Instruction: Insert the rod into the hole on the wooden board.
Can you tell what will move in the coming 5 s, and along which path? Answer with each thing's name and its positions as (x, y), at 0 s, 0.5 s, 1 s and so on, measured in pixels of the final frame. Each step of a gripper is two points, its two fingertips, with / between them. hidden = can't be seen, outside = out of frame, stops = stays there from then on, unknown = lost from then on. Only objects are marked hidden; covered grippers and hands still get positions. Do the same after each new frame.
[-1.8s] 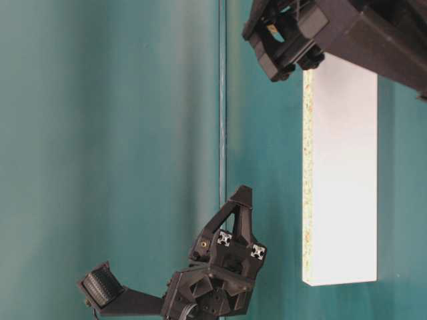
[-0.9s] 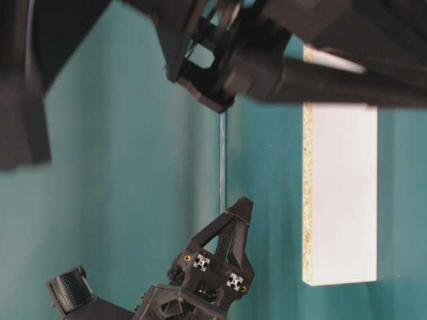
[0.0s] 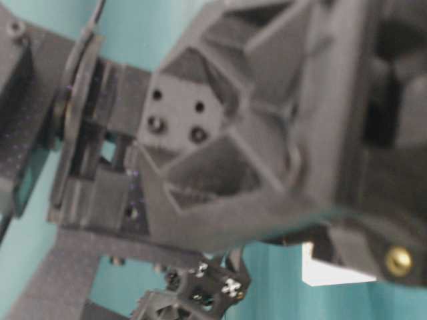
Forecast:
left gripper: (244, 203)/(242, 203) (244, 229)/(218, 255) (289, 237)/(243, 250) (312, 239)/(261, 249) (335, 241)/(279, 249) (355, 243)/(295, 247) (365, 240)/(305, 243) stops

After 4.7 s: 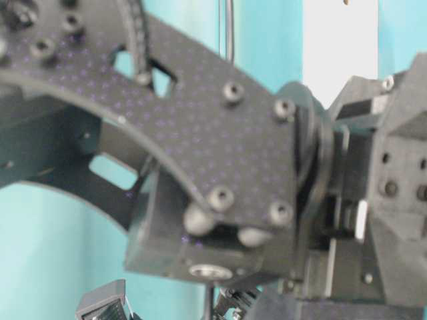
small wooden dowel rod: hidden hidden hidden hidden (335, 186) (264, 124) (250, 93) (247, 102) (229, 105) (222, 93) (227, 72)
left gripper: (366, 240)/(306, 243) (366, 240)/(306, 243) (366, 240)/(306, 243) (366, 240)/(309, 242) (366, 240)/(315, 239) stops
right gripper: outside outside outside outside (338, 210)/(329, 199) (261, 143)/(260, 133) (244, 111)/(248, 103) (238, 119)/(244, 111) (217, 120)/(225, 111) (207, 106)/(216, 98) (211, 81)/(220, 75)

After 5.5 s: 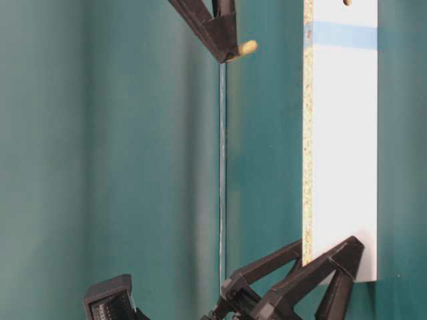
small wooden dowel rod: (242, 51) (244, 49) (247, 47) (250, 45) (264, 38) (281, 41) (290, 43) (297, 43) (297, 40) (295, 35) (297, 35)
left gripper: (359, 239)/(318, 237) (358, 245)/(330, 243) (358, 246)/(339, 245) (358, 246)/(344, 247) stops
right gripper: (225, 61)/(234, 54) (228, 59)/(236, 52) (232, 58)/(240, 51) (235, 56)/(243, 49) (249, 49)/(257, 42) (265, 52)/(274, 44) (275, 55)/(284, 47) (283, 57)/(292, 49) (282, 51)/(290, 43) (278, 40)/(286, 33) (280, 39)/(288, 33)

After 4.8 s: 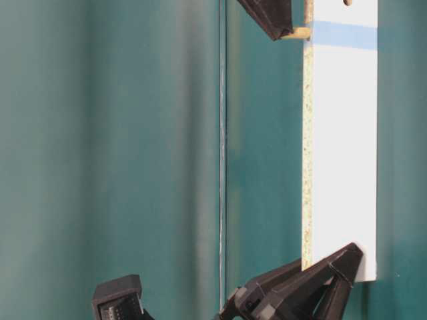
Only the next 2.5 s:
small wooden dowel rod: (296, 33) (297, 36) (298, 39) (301, 38) (309, 35) (315, 33)
right gripper: (279, 38)/(288, 31) (281, 42)/(290, 35) (282, 45)/(291, 37) (285, 45)/(294, 37) (294, 40)/(303, 33) (301, 38)/(310, 31)

